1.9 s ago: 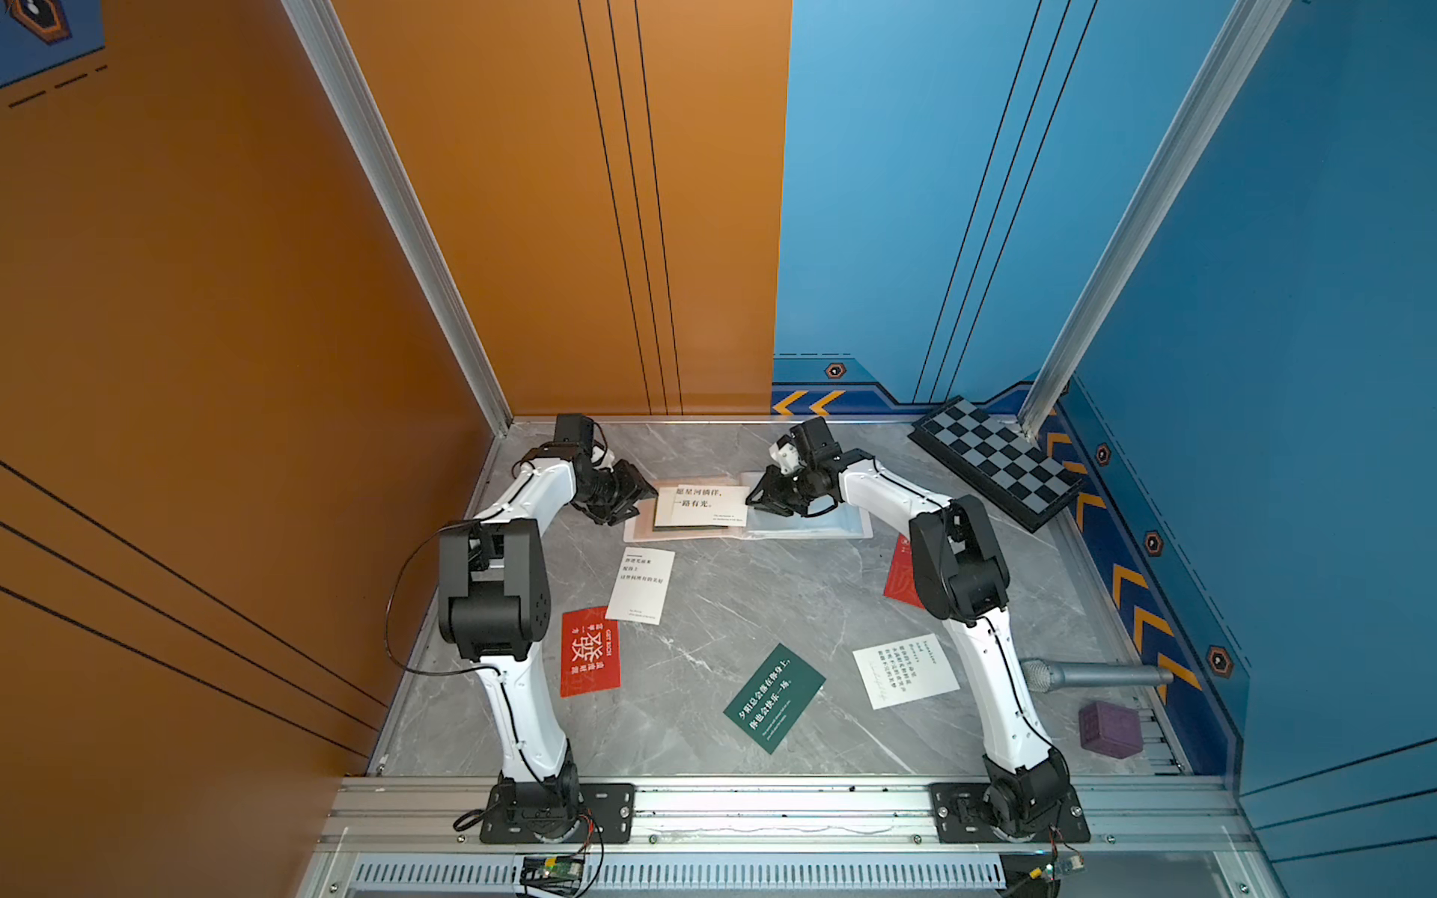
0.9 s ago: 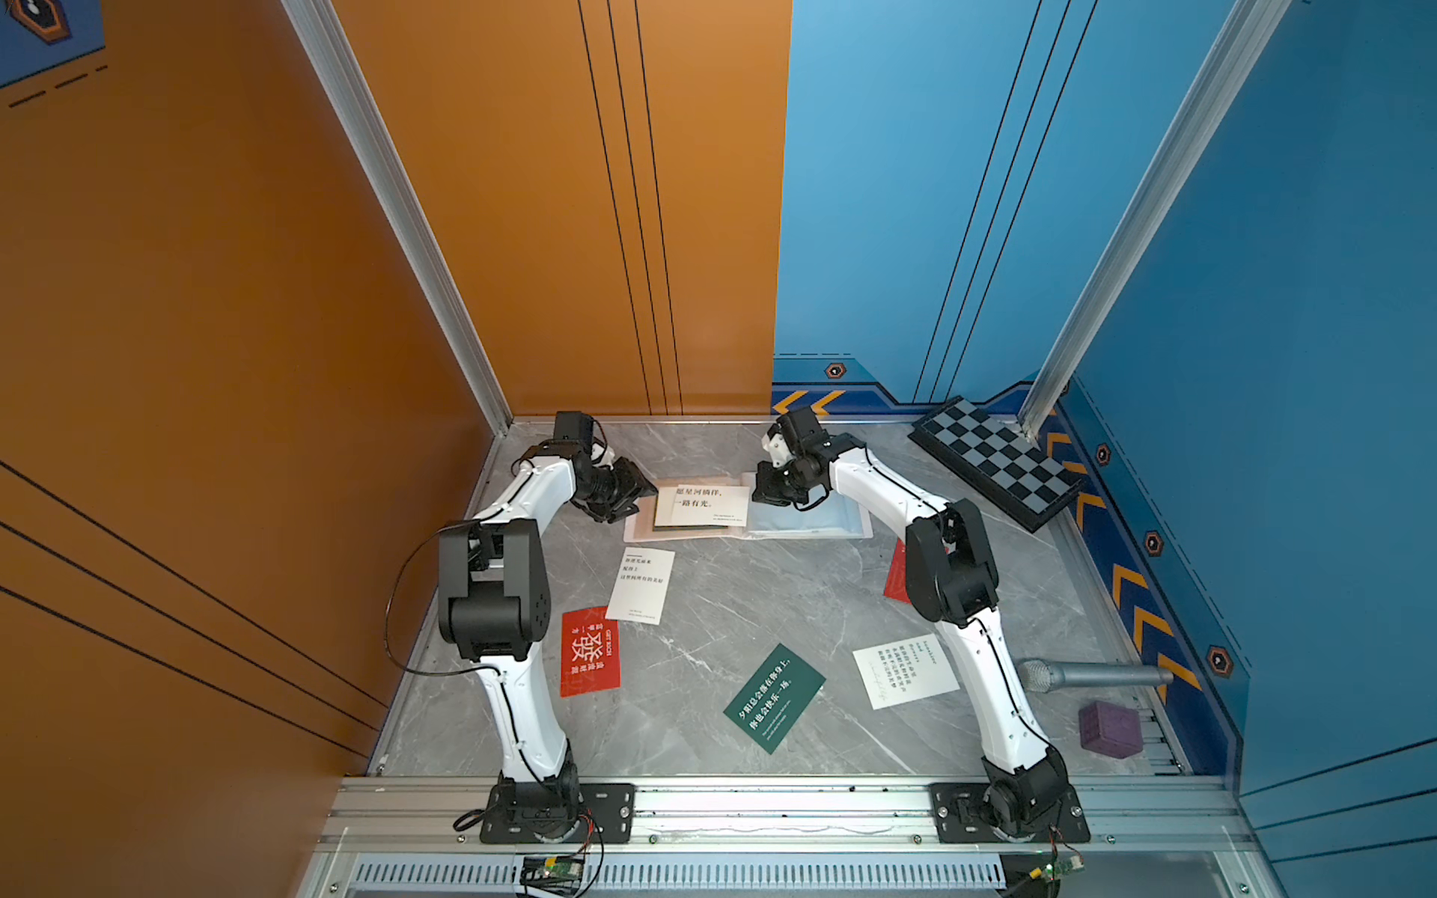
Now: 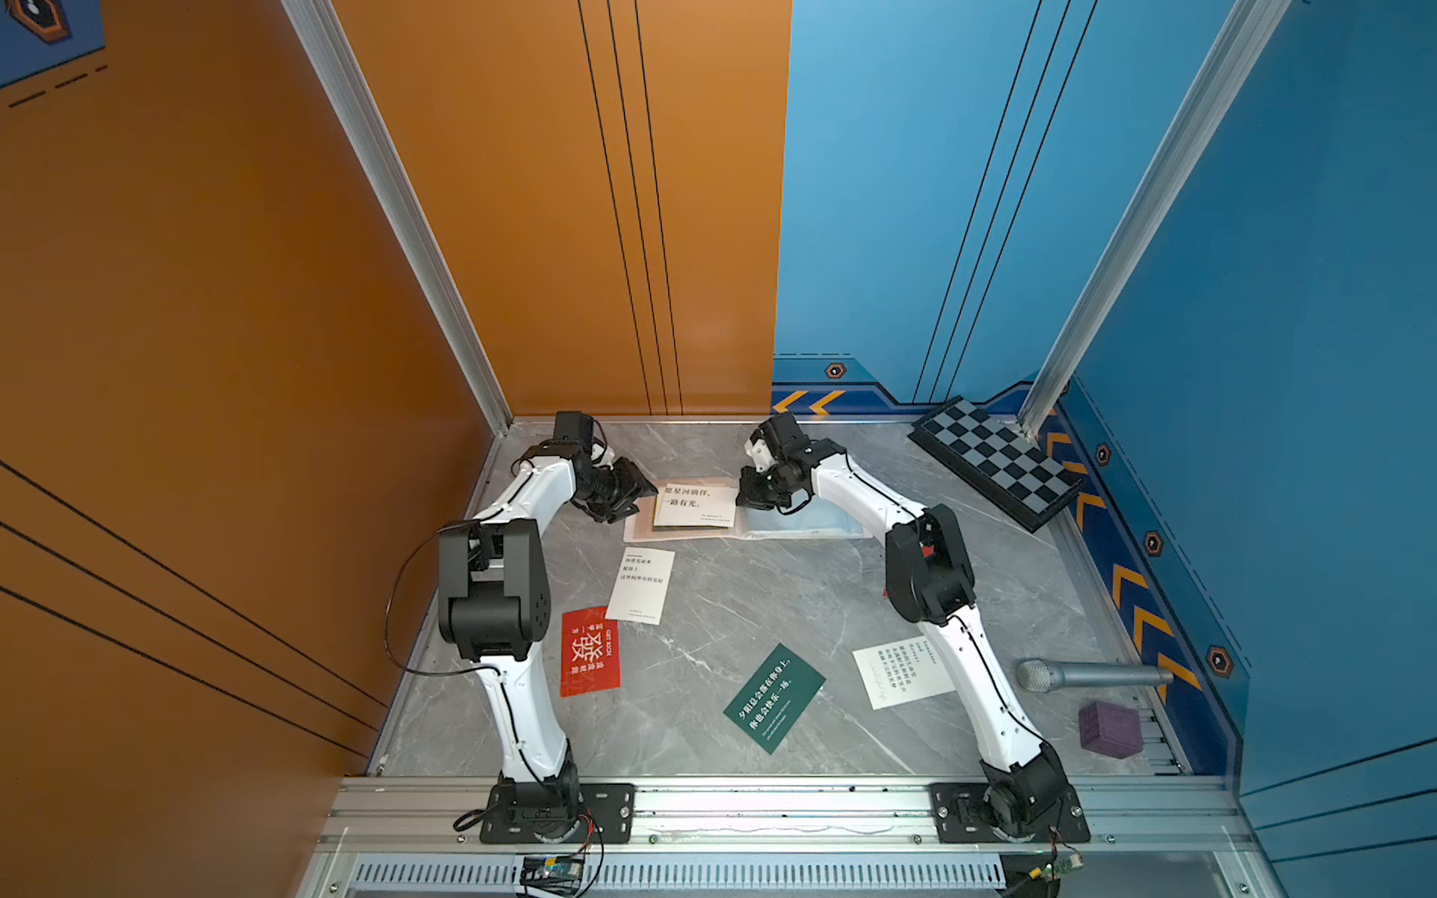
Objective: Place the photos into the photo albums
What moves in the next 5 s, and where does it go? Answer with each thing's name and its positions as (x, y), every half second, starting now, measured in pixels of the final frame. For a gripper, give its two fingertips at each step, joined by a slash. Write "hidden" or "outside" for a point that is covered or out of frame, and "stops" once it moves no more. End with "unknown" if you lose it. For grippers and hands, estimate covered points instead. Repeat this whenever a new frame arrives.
left gripper: (658, 492)/(638, 514) (658, 492)/(638, 514) (658, 492)/(638, 514) (658, 492)/(638, 514) (653, 513)/(629, 539) (645, 548)/(616, 582) (638, 584)/(602, 624) (636, 612)/(598, 652) stops
right gripper: (736, 498)/(743, 507) (727, 505)/(734, 512) (723, 510)/(730, 516) (719, 512)/(726, 518) (705, 533)/(712, 540) (691, 543)/(697, 550) (676, 552)/(683, 559) (652, 549)/(658, 555) (641, 550)/(648, 556) (640, 547)/(647, 554) (653, 557)/(660, 564)

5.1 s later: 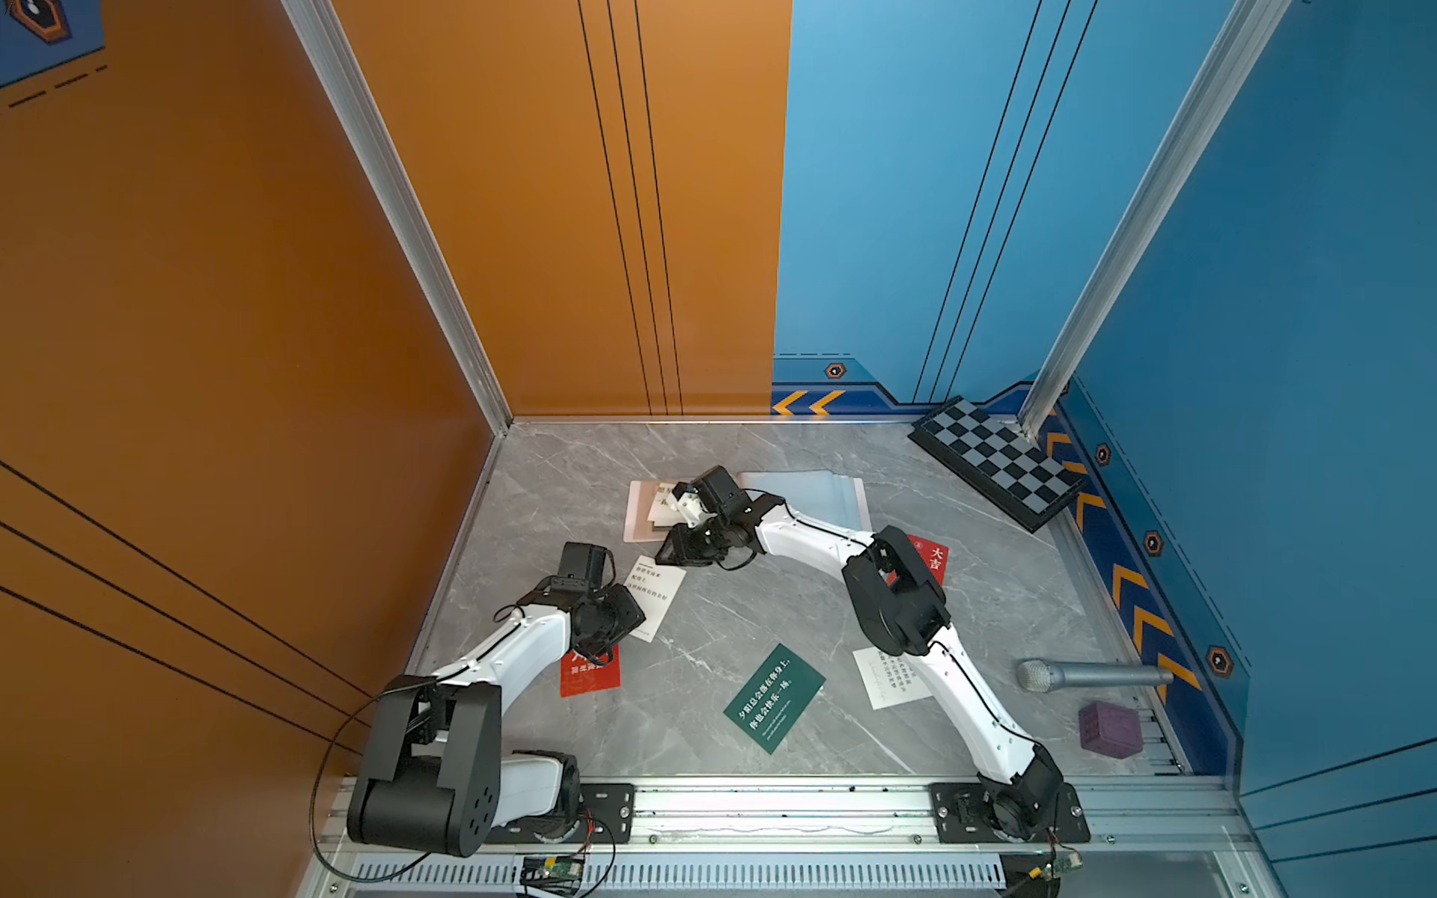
white card with small black text: (647, 597) (662, 598) (675, 587) (689, 580) (702, 584) (716, 593) (716, 593) (716, 593) (717, 591) (718, 585) (720, 578)
left gripper: (644, 617)/(608, 653) (650, 606)/(617, 641) (661, 591)/(627, 624) (673, 576)/(639, 608) (684, 572)/(650, 602) (697, 577)/(667, 601) (683, 577)/(676, 590) (689, 583)/(680, 594) (697, 581)/(688, 590) stops
right gripper: (656, 559)/(662, 566) (699, 575)/(706, 581) (720, 564)/(727, 571) (720, 556)/(727, 563) (730, 574)/(736, 581) (757, 582)/(762, 589) (756, 583)/(763, 592) (753, 580)/(760, 589) (748, 580)/(754, 589) (748, 572)/(753, 581) (748, 565)/(751, 572)

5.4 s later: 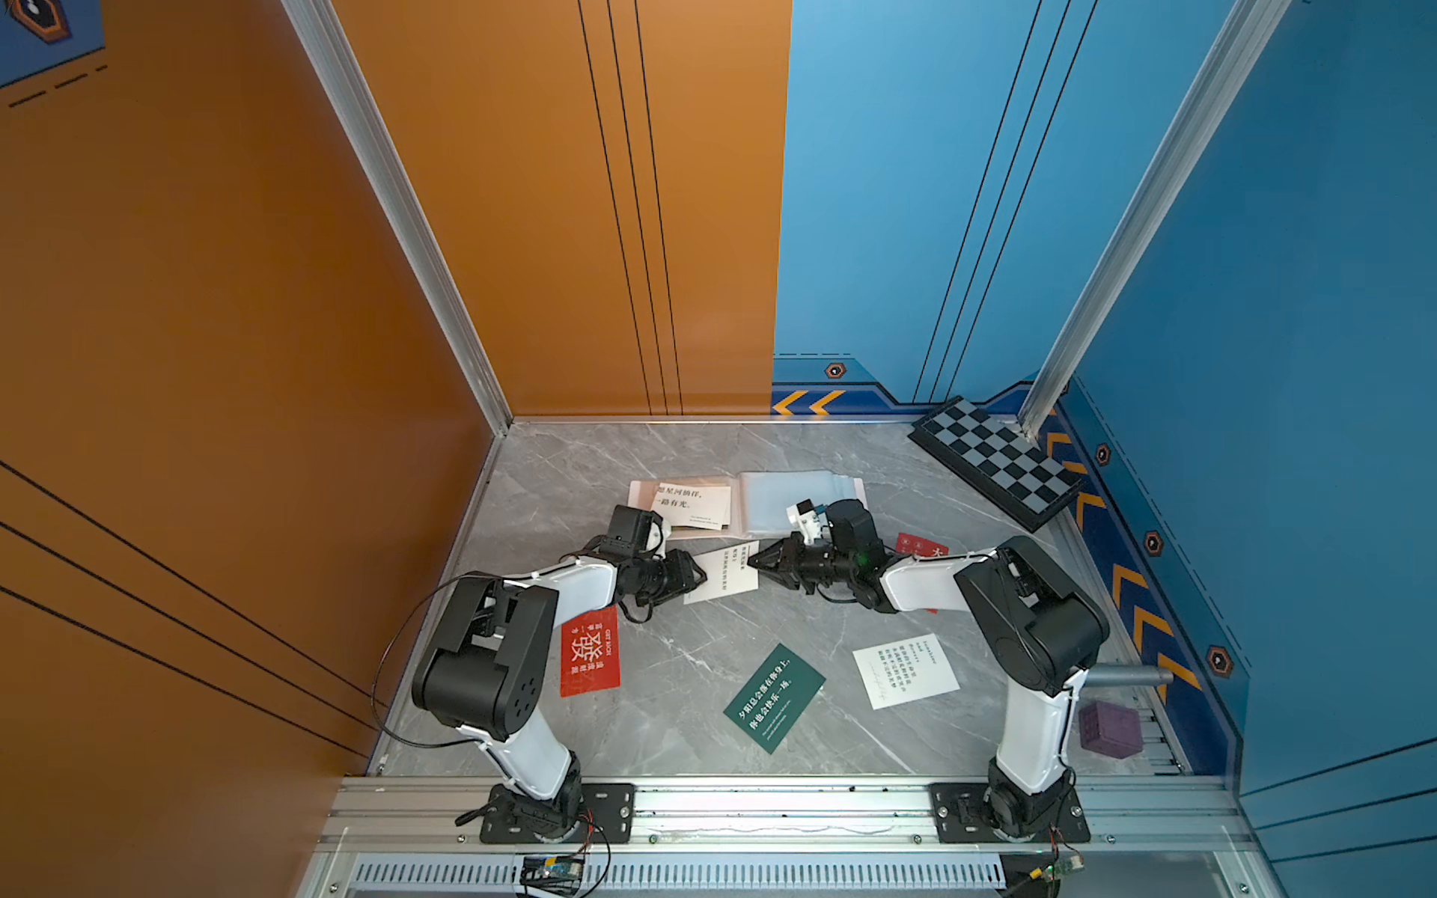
white card with small black text: (721, 572) (719, 570) (734, 568) (746, 555) (750, 539) (764, 514) (757, 511) (755, 515) (760, 516) (758, 515) (732, 508)
left gripper: (707, 575)/(701, 584) (707, 575)/(701, 584) (701, 566)/(694, 577) (705, 550)/(696, 566) (710, 532)/(698, 550) (713, 527)/(705, 538) (726, 517)/(721, 524) (730, 515)/(728, 521) (731, 517)/(729, 522) (729, 516)/(726, 521) (712, 506)/(710, 510)
right gripper: (748, 559)/(750, 566) (748, 559)/(750, 564) (763, 557)/(766, 561) (775, 541)/(777, 548) (779, 528)/(781, 532) (797, 506)/(799, 511) (791, 504)/(793, 510) (790, 509)/(792, 514) (795, 510)/(797, 516) (805, 515)/(807, 522) (830, 528)/(832, 535)

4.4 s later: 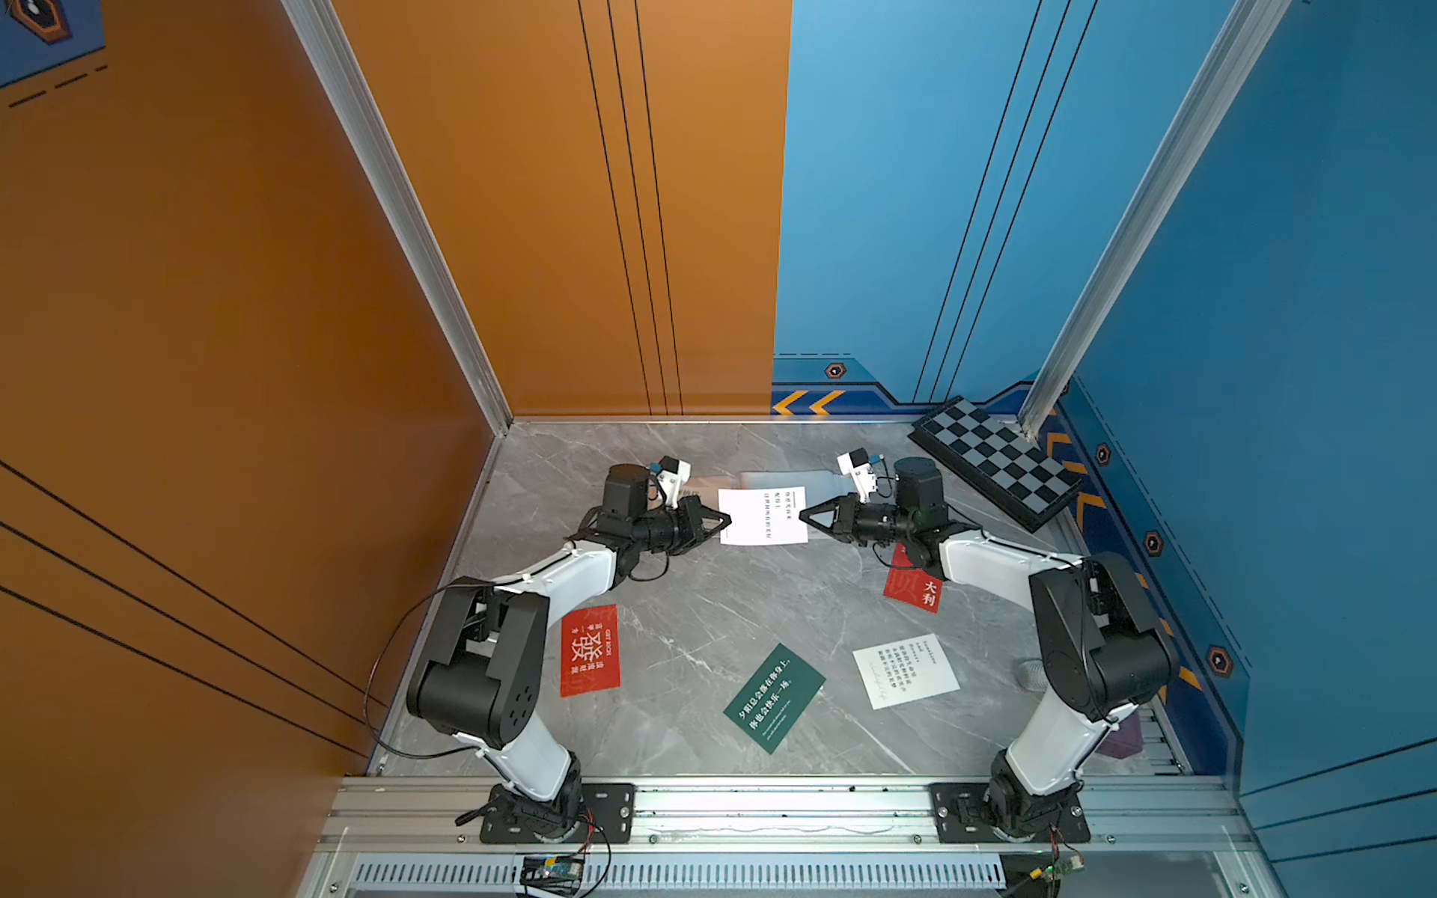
white card with small black text: (763, 516) (736, 510) (717, 501) (695, 484) (696, 482) (699, 481) (702, 482) (706, 486) (714, 492) (721, 503) (725, 507)
left gripper: (732, 519)/(730, 523) (715, 508)/(713, 513) (701, 497)/(699, 501) (675, 481)/(673, 486) (678, 479)/(675, 483) (682, 477)/(680, 481) (686, 478)/(684, 483) (689, 484)/(686, 488) (694, 489)/(692, 494) (698, 503)/(696, 507) (703, 507)/(701, 512)
right gripper: (799, 512)/(802, 519) (827, 527)/(829, 533) (837, 532)/(841, 539) stops

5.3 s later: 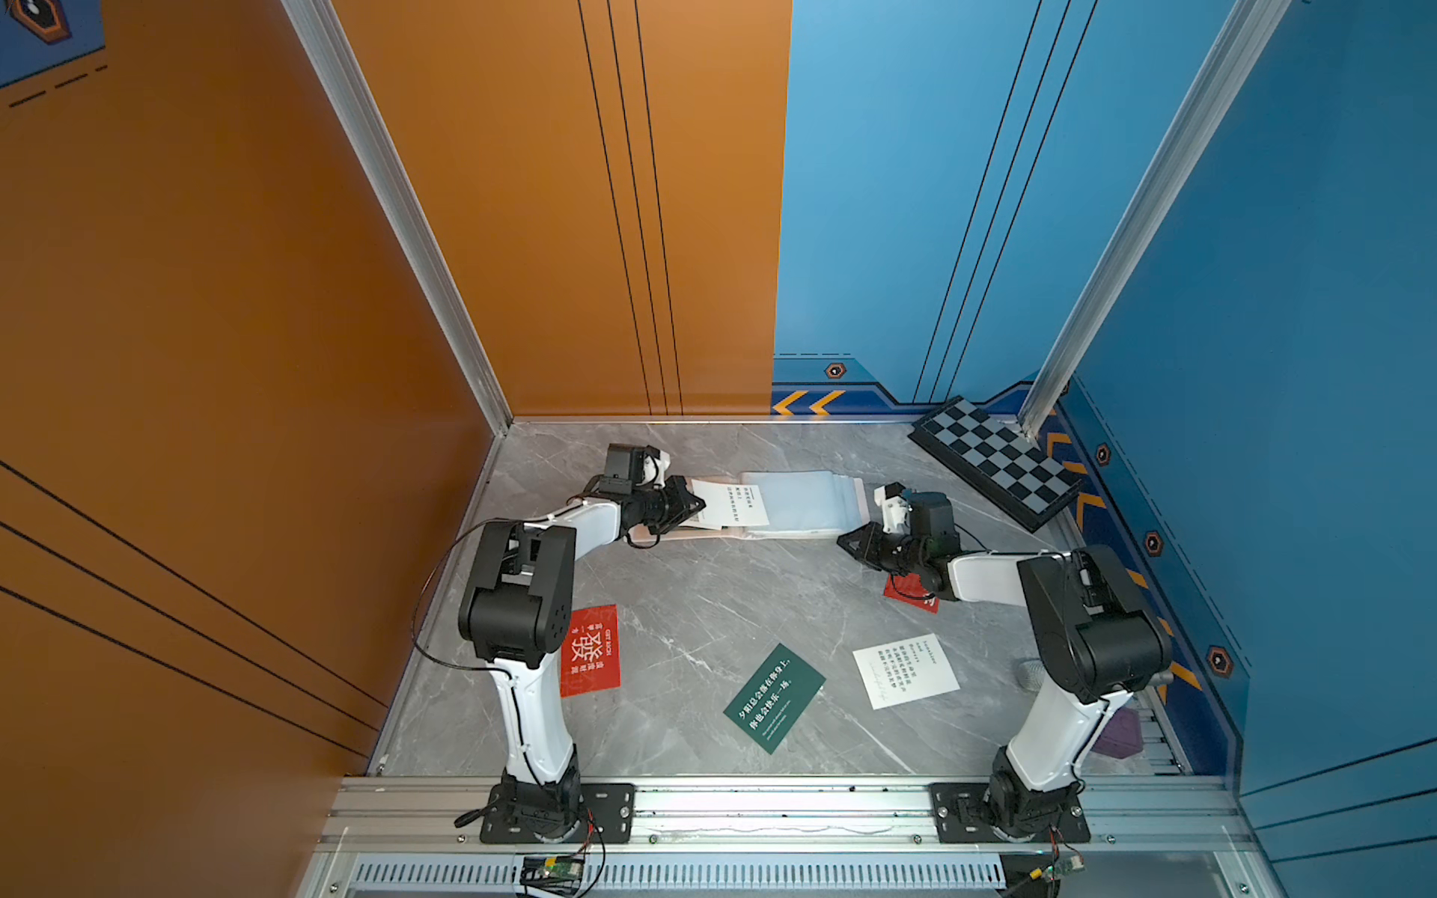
white card with small black text: (727, 505) (735, 505) (742, 504) (748, 503) (756, 503) (763, 503) (767, 501) (775, 499) stops
left gripper: (707, 503)/(705, 507) (713, 503)/(711, 507) (720, 501)/(718, 506) (730, 498)/(727, 503) (738, 501)/(736, 505) (746, 501)/(743, 505) (751, 497)/(749, 501) (761, 495)/(757, 499) (768, 496)/(763, 502) (770, 505)/(761, 514) (763, 501)/(754, 513)

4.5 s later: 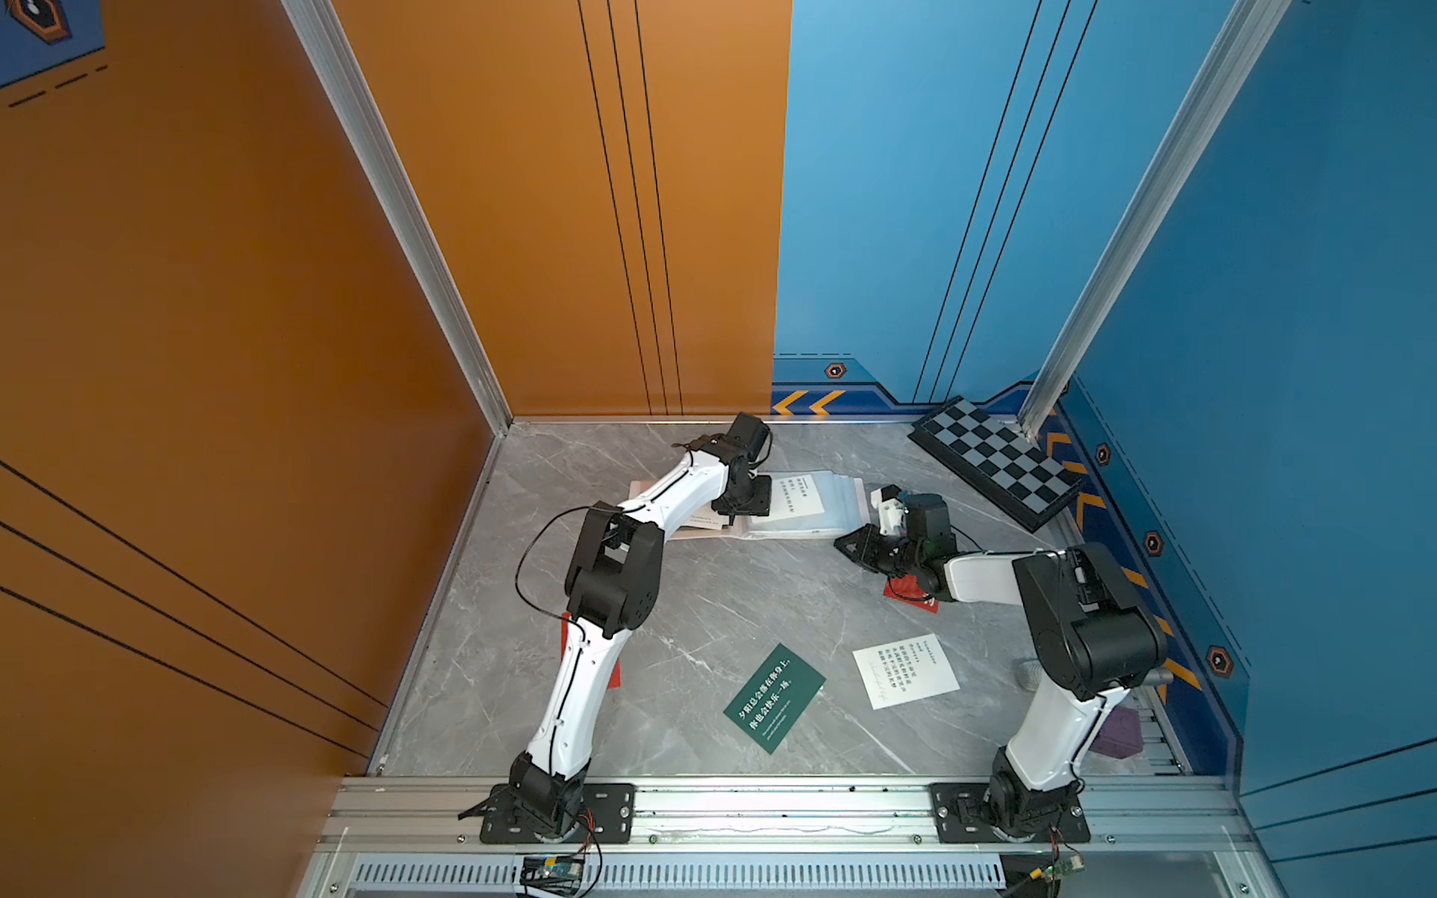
left gripper: (770, 505)/(761, 514) (763, 501)/(754, 513) (749, 486)/(736, 500) (751, 470)/(735, 483) (762, 478)/(747, 490) (766, 493)/(752, 504) stops
right gripper: (833, 539)/(837, 546) (834, 540)/(839, 547) (836, 514)/(841, 521) (831, 479)/(835, 486) (827, 487)/(833, 494) (828, 504)/(834, 511) (824, 498)/(829, 505) (829, 498)/(835, 505) (831, 501)/(837, 507) (824, 497)/(830, 504) (818, 494)/(823, 501)

